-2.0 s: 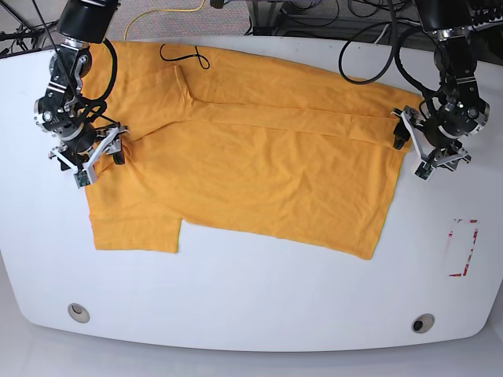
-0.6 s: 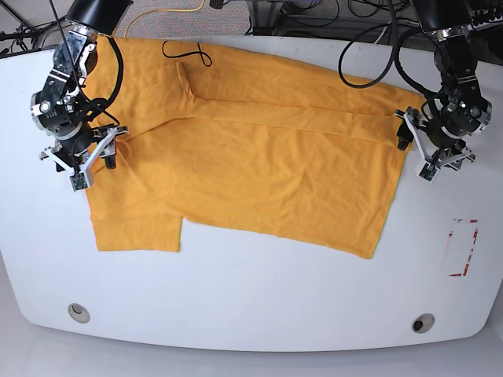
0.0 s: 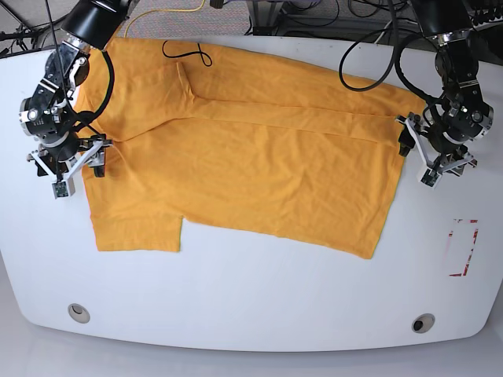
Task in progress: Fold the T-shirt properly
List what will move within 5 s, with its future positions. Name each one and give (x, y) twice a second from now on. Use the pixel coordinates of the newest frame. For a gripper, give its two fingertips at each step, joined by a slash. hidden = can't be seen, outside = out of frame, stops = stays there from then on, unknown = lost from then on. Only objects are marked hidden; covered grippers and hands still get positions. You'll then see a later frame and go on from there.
orange T-shirt: (238, 146) (238, 146) (240, 145) (241, 143) (243, 141) (254, 136) (259, 134) stops
robot's left gripper: (428, 175)/(403, 161) (410, 194)/(383, 179) (399, 170)/(393, 167) (392, 149)/(387, 146) (400, 131)/(394, 129) (416, 119)/(410, 118) (421, 116)/(415, 115) (424, 116)/(411, 113) (424, 116)/(411, 113) (425, 120)/(412, 116) (433, 135)/(416, 131)
robot's right gripper: (101, 178)/(72, 181) (112, 168)/(91, 171) (118, 158)/(96, 162) (113, 163)/(91, 167) (109, 172)/(87, 175) (104, 180)/(84, 182) (113, 194)/(85, 195) (127, 200)/(101, 198) (129, 197)/(107, 195) (127, 196)/(118, 195) (137, 201)/(135, 201)

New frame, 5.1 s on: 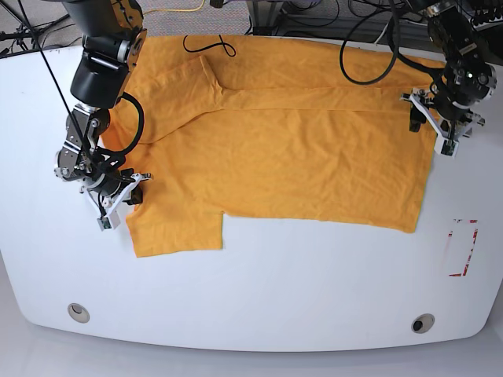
orange T-shirt: (263, 134) (266, 137) (266, 137) (266, 137) (266, 137) (266, 137) (264, 139) (261, 144) (262, 143) (262, 138) (259, 126)
robot's left gripper: (439, 145)/(414, 138) (469, 195)/(435, 191) (451, 223)/(422, 224) (428, 225)/(401, 229) (422, 230)/(396, 233) (414, 228)/(403, 229) (407, 227)/(406, 227) (408, 228)/(407, 228) (420, 234)/(419, 234) (426, 216)/(426, 216) (428, 186)/(427, 186)
robot's right gripper: (138, 203)/(137, 203) (133, 213)/(132, 213) (133, 210)/(131, 210) (133, 211)/(132, 211) (129, 210)/(128, 210) (129, 210)/(128, 211) (129, 211)/(128, 211) (119, 223)/(117, 223) (115, 224)/(114, 224) (107, 211)/(106, 211) (101, 189)/(100, 189)

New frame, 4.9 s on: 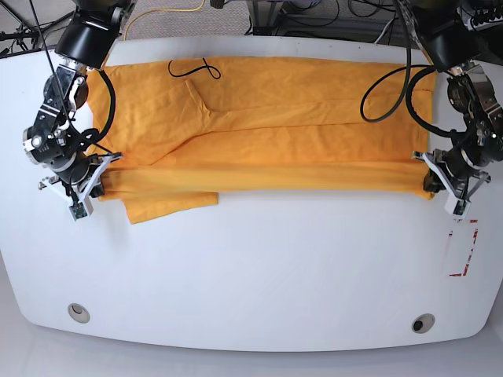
orange T-shirt: (259, 129) (255, 115) (258, 108) (261, 102) (263, 98) stops
robot's left gripper: (429, 195)/(428, 195) (431, 156)/(431, 155) (436, 132)/(435, 132) (437, 121)/(434, 120) (461, 139)/(428, 124) (447, 144)/(416, 131) stops
robot's right gripper: (100, 196)/(98, 197) (102, 168)/(101, 169) (114, 139)/(112, 140) (119, 120)/(114, 122) (135, 130)/(92, 142) (150, 161)/(112, 168) (146, 173)/(113, 177) (155, 173)/(122, 175) (164, 173)/(132, 175) (163, 170)/(135, 172) (172, 167)/(145, 171)

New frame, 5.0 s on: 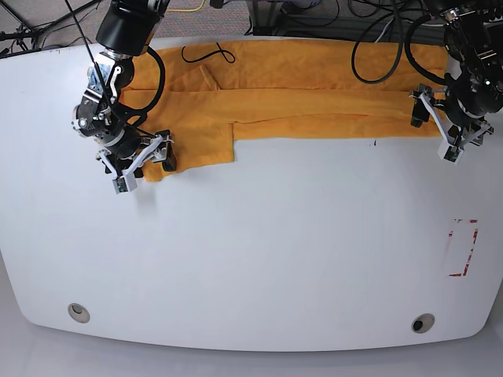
robot's left gripper: (445, 144)/(415, 131) (445, 144)/(415, 131) (445, 144)/(415, 131) (443, 138)/(414, 126) (442, 136)/(414, 124) (443, 137)/(414, 125) (442, 136)/(414, 125) (443, 137)/(414, 125) (443, 135)/(413, 122) (427, 111)/(398, 98) (420, 120)/(392, 110)
robot's right gripper: (172, 167)/(145, 171) (169, 168)/(151, 171) (158, 165)/(155, 166) (163, 171)/(162, 171) (173, 136)/(172, 136) (188, 101)/(188, 101) (194, 80)/(180, 87) (198, 76)/(173, 93) (165, 106)/(159, 108) (159, 100)/(152, 103) (164, 117)/(158, 119)

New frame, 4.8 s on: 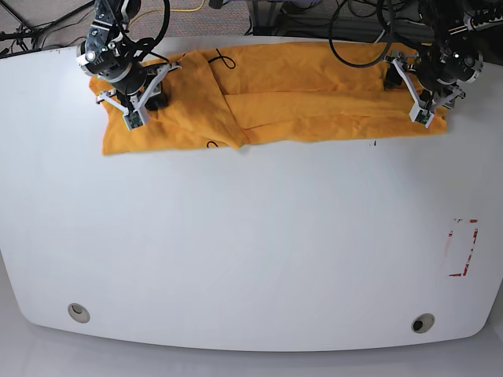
orange T-shirt: (270, 96) (269, 114) (268, 133) (268, 137) (269, 137) (269, 137) (268, 137) (269, 138) (251, 138) (235, 138) (225, 139)
robot's left gripper: (419, 104)/(390, 92) (420, 146)/(392, 137) (423, 151)/(395, 140) (454, 163)/(422, 156) (460, 148)/(434, 147) (447, 145)/(422, 145) (426, 148)/(416, 147) (426, 149)/(423, 148) (388, 155)/(385, 153) (315, 153)/(312, 151) (288, 161)/(285, 158)
robot's right gripper: (163, 105)/(156, 107) (162, 129)/(156, 131) (161, 134)/(154, 136) (163, 135)/(156, 136) stops

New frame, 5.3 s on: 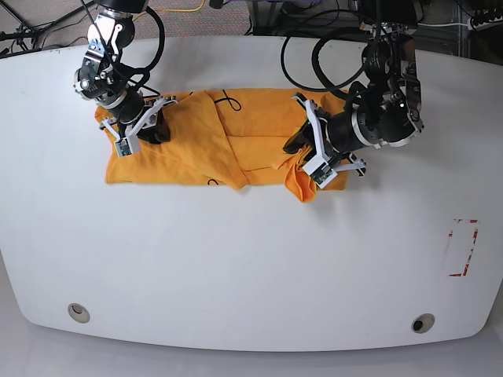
orange T-shirt: (225, 139) (226, 139) (226, 139) (228, 138) (229, 136) (230, 135) (231, 136) (232, 136) (233, 134) stops
robot's left gripper: (290, 160)/(286, 156) (264, 165)/(242, 140) (294, 174)/(270, 150) (341, 164)/(333, 159) (338, 145)/(337, 145) stops
robot's right gripper: (166, 136)/(160, 137) (166, 136)/(160, 137) (167, 136)/(160, 137) (167, 136)/(161, 137) (177, 149)/(144, 158) (104, 157)/(76, 150) (100, 144)/(80, 132) (122, 148)/(102, 138) (148, 151)/(128, 143) (148, 140)/(141, 138) (141, 131)/(139, 130)

